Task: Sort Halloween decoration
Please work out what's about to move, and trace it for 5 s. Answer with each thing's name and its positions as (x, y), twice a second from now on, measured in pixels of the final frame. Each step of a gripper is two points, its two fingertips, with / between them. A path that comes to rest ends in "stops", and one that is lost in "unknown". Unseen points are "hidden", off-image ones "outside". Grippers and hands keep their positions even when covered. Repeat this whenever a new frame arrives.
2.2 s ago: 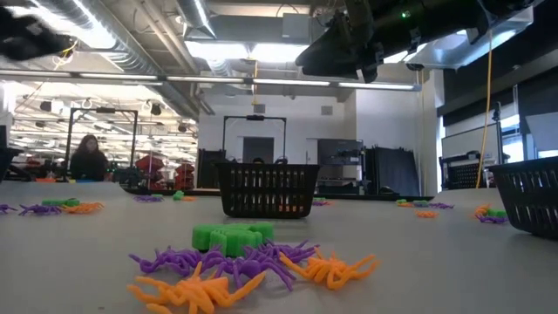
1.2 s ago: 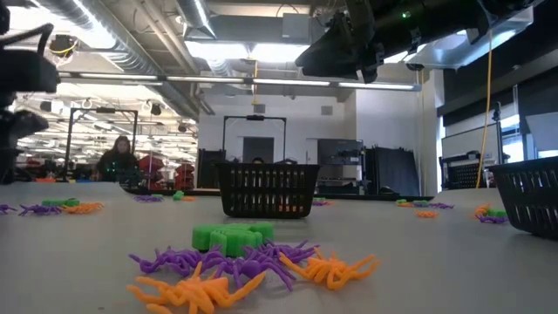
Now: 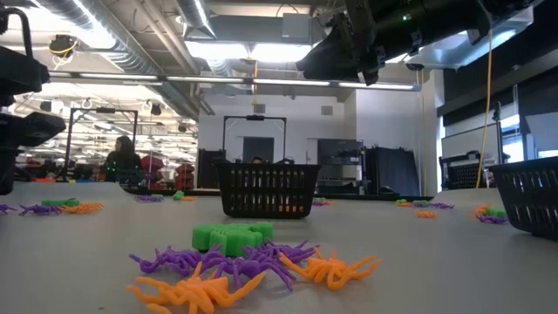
purple toy spider: (4, 209) (4, 209) (7, 210) (17, 209) hidden hidden hidden hidden hidden hidden hidden
green plastic toy: (61, 203) (61, 203) (64, 203) (66, 203) (71, 203) stops
robot's left gripper: outside outside outside (10, 214)/(10, 214) (46, 135)/(45, 135) outside outside (6, 95)/outside (78, 157)/(66, 160) (85, 195)/(75, 197) (82, 196)/(73, 196)
robot's right gripper: (297, 67)/(304, 75) (297, 67)/(304, 76) (297, 68)/(304, 76) (298, 69)/(305, 78) (298, 72)/(305, 80) (304, 85)/(310, 92) (299, 75)/(307, 84) stops

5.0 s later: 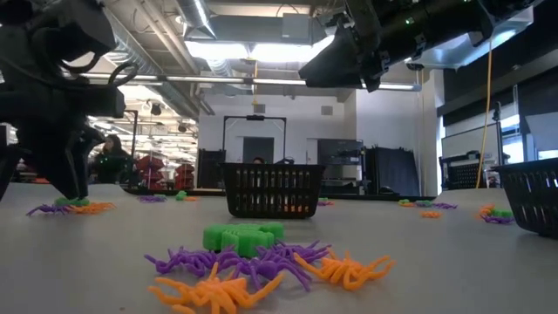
green plastic toy: (71, 201) (75, 202) (88, 202) (126, 153) (164, 104) (215, 70) (264, 54) (272, 64) (274, 65) (273, 64) (274, 58)
purple toy spider: (50, 209) (50, 209) (61, 209) stops
robot's left gripper: (82, 196)/(73, 196) (73, 196)/(64, 196) (75, 210)/(70, 211) (89, 205)/(89, 205) (160, 126)/(160, 126) (214, 68)/(214, 68) (266, 59)/(266, 59) (266, 69)/(266, 69) (268, 68)/(268, 68) (270, 66)/(271, 70) (259, 39)/(263, 49)
robot's right gripper: (300, 75)/(306, 84) (300, 76)/(306, 84) (299, 74)/(305, 83) (299, 74)/(306, 83) (296, 67)/(304, 80) (281, 53)/(288, 70) (274, 45)/(281, 64) (275, 57)/(282, 75) (277, 60)/(281, 72) (278, 62)/(278, 65) (289, 52)/(290, 54)

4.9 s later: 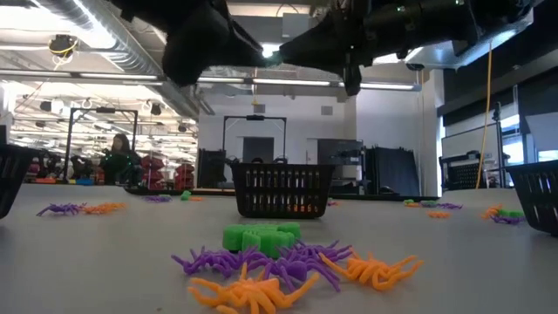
orange toy spider: (496, 209) (496, 209) (496, 209) (496, 209) (496, 209) (496, 209) (497, 209) (498, 209) (488, 201) (423, 152) (325, 95)
robot's left gripper: (263, 50)/(266, 60) (254, 17)/(253, 16) (244, 8)/(242, 1) (245, 11)/(243, 5) (248, 17)/(248, 12) (248, 22)/(247, 18) (248, 24)/(247, 19) (247, 26)/(247, 21) (247, 31)/(246, 26) (247, 31)/(246, 26) (230, 16)/(230, 13)
robot's right gripper: (283, 54)/(283, 56) (367, 31)/(366, 33) outside outside outside (531, 207)/(535, 198) (517, 227)/(524, 222) (513, 221)/(514, 219) (494, 204)/(494, 204) (393, 134)/(393, 134) (315, 80)/(315, 80)

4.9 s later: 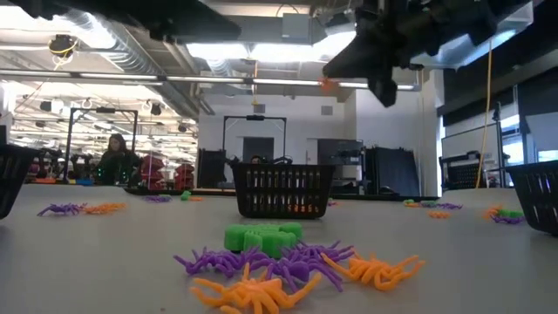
orange toy spider: (328, 85) (315, 136) (302, 188) (296, 208) stops
robot's left gripper: (236, 30)/(238, 28) (198, 34)/(195, 31) (201, 33)/(200, 30) (200, 29)/(198, 26) (200, 29)/(198, 24) (201, 24)/(200, 20) (201, 24)/(200, 19) (203, 26)/(202, 22) stops
robot's right gripper: (322, 74)/(322, 74) (302, 93)/(302, 93) (288, 82)/(291, 96) (385, 121)/(386, 127) (493, 146)/(496, 149) (556, 194)/outside outside outside (517, 179)/(518, 179) (428, 112)/(428, 113) (398, 120)/(398, 122)

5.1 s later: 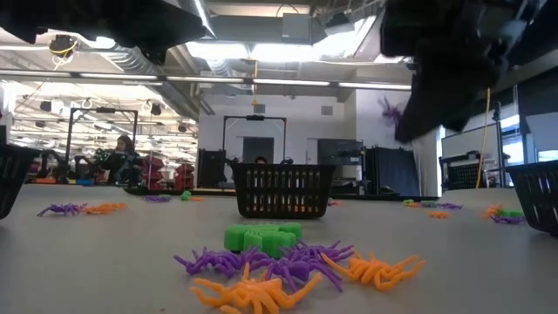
purple toy spider: (398, 117) (400, 172) (401, 218) (399, 227) (395, 223) (376, 190) (308, 109) (258, 69) (236, 68) (231, 69) (229, 68)
purple toy spider: (390, 111) (385, 173) (382, 225) (383, 230) stops
robot's left gripper: (204, 29)/(200, 23) (204, 28)/(200, 22) (204, 29)/(200, 23) (204, 29)/(200, 23) (205, 31)/(202, 25) (205, 31)/(202, 25) (204, 34)/(201, 26) (215, 54)/(213, 46) (223, 75)/(223, 63) (222, 58)/(218, 36) (219, 77)/(218, 59)
robot's right gripper: (399, 141)/(399, 143) (392, 203)/(392, 205) (395, 200)/(395, 209) (394, 209)/(394, 215) (402, 234)/(401, 236) (394, 193)/(394, 194) (314, 111)/(314, 111) (261, 64)/(261, 64) (242, 79)/(242, 79) (241, 77)/(241, 77) (239, 75)/(239, 75)

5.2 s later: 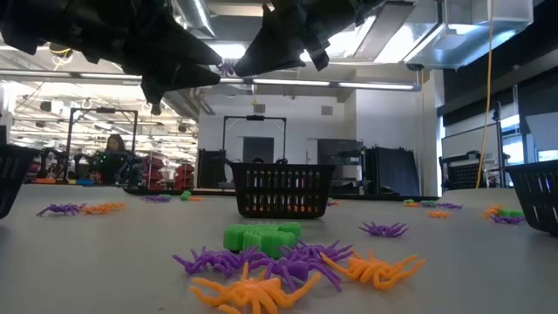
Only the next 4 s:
orange toy spider: (296, 208) (296, 208) (296, 208) (296, 208) (296, 208) (296, 208) (296, 208) (297, 209) (309, 209)
purple toy spider: (228, 68) (221, 65) (224, 67) (190, 68) hidden hidden hidden hidden hidden
purple toy spider: (384, 230) (384, 230) (384, 230) (384, 230) (384, 230) (384, 230) (384, 230) (386, 230) (406, 231)
purple toy spider: (61, 209) (61, 209) (61, 209) (61, 209) (61, 209) (61, 209) (61, 209) (63, 209) (80, 207)
robot's left gripper: (219, 78)/(219, 61) (220, 77)/(220, 62) (219, 71)/(219, 70) (203, 65)/(203, 65) outside outside (36, 113)/(12, 106) (56, 199)/(38, 201) (74, 219)/(62, 221)
robot's right gripper: (238, 73)/(238, 73) (231, 63)/(231, 63) (231, 63)/(232, 64) (245, 63)/(257, 70) (277, 41)/(283, 51) (280, 38)/(285, 48) (279, 39)/(285, 46) (285, 48)/(290, 53) (288, 51)/(292, 56)

